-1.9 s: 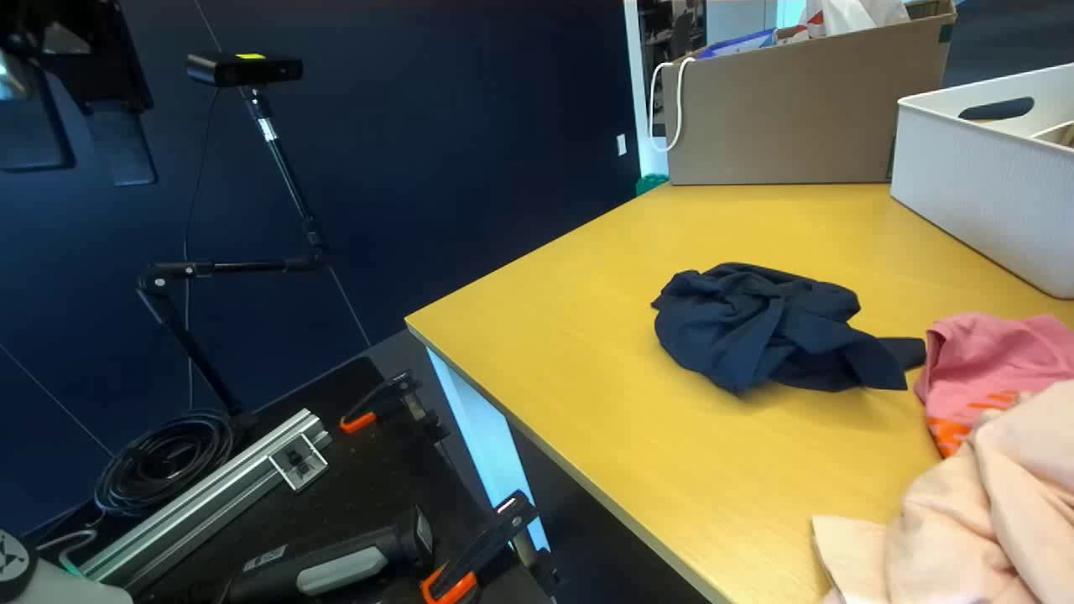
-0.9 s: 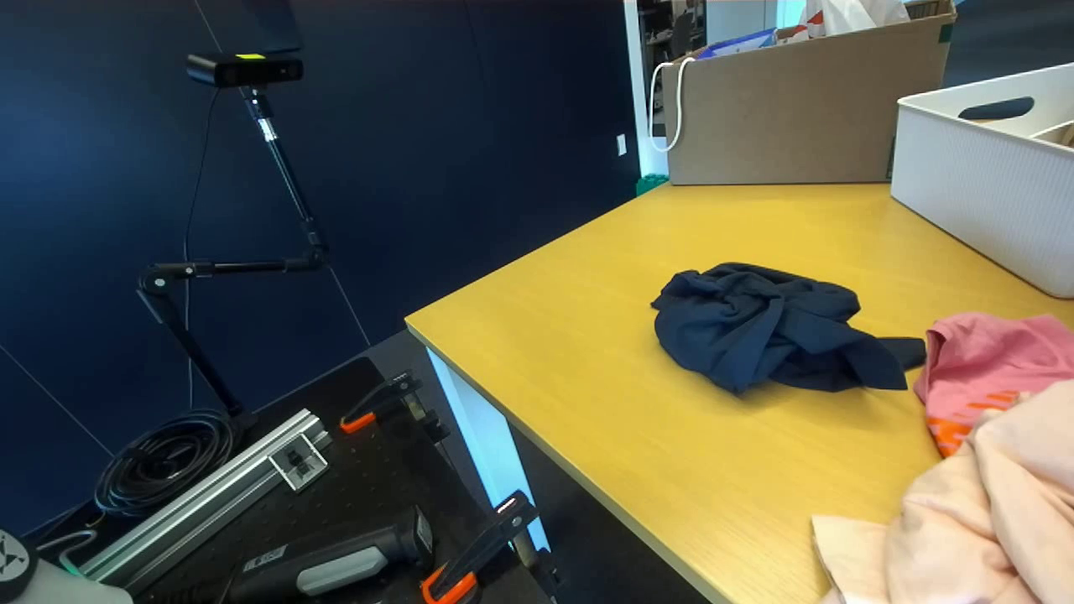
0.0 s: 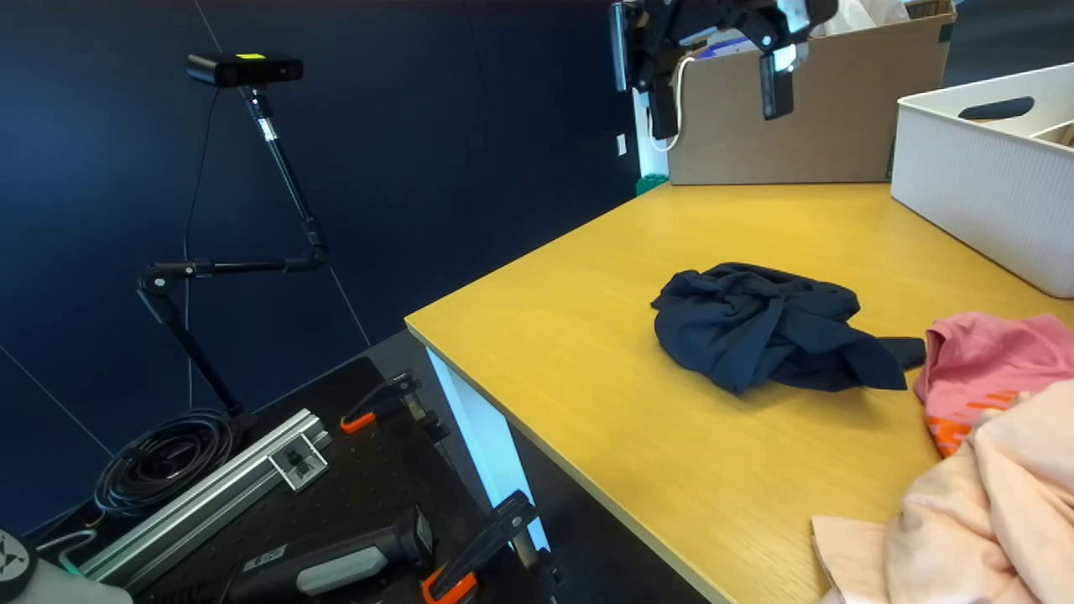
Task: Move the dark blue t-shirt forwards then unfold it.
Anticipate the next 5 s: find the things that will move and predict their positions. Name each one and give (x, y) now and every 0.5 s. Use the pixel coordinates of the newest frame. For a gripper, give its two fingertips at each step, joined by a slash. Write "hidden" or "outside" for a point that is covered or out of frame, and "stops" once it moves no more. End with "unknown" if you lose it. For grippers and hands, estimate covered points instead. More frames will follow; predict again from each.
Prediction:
dark blue t-shirt: (772, 329) (772, 329) (772, 329) (772, 329) (772, 329) (772, 329) (773, 330) (775, 327) (755, 295) (645, 331) (621, 341)
gripper: (781, 116)/(675, 137) (852, 217)/(751, 220) (860, 255)/(762, 253) (812, 276)/(712, 274) (826, 296)/(726, 298) (805, 311)/(720, 318) (788, 313)/(739, 317) (769, 306)/(762, 306) (729, 224)/(722, 225) (584, 258)/(571, 259) (569, 241)/(528, 244)

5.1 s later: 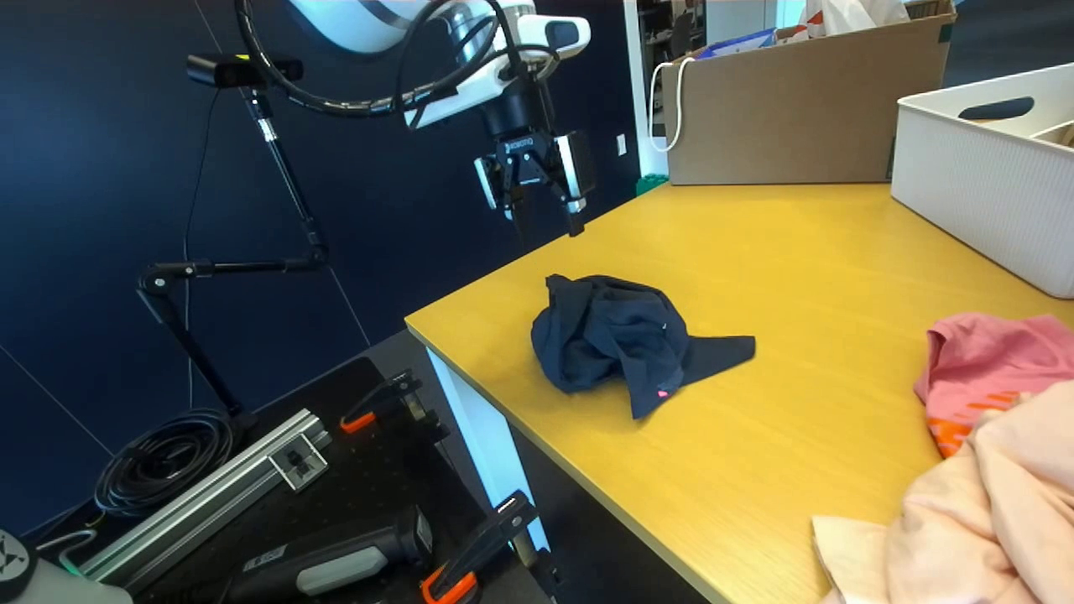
dark blue t-shirt: (621, 341) (621, 341) (621, 341) (621, 341) (621, 341) (624, 335) (667, 306) (735, 271) (802, 192) (790, 152) (766, 169)
gripper: (575, 233)/(529, 236) (639, 272)/(574, 269) (654, 347)/(580, 341) (666, 351)/(599, 352) (642, 359)/(617, 360) (643, 337)/(640, 337) (716, 234)/(713, 235) (801, 153)/(797, 155) outside outside outside

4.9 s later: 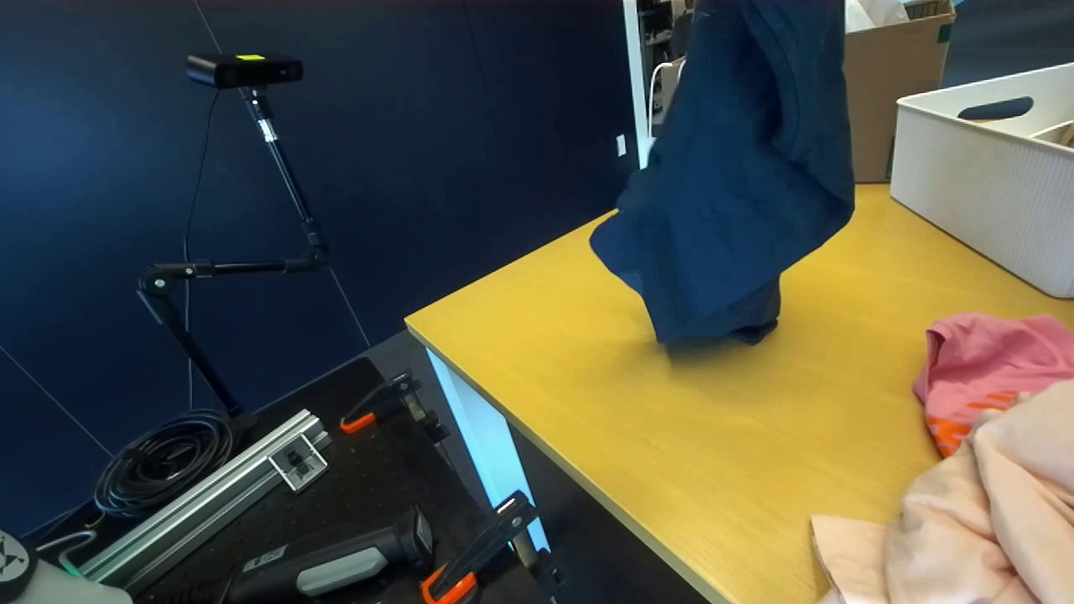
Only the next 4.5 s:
dark blue t-shirt: (738, 164) (946, 196) (850, 246) (783, 287) (781, 325) stops
gripper: outside outside outside (687, 72)/(683, 73) (645, 198)/(642, 198) (595, 253)/(593, 253) (585, 252)/(582, 253) (603, 219)/(581, 225) (635, 182)/(576, 198) (663, 174)/(587, 193)

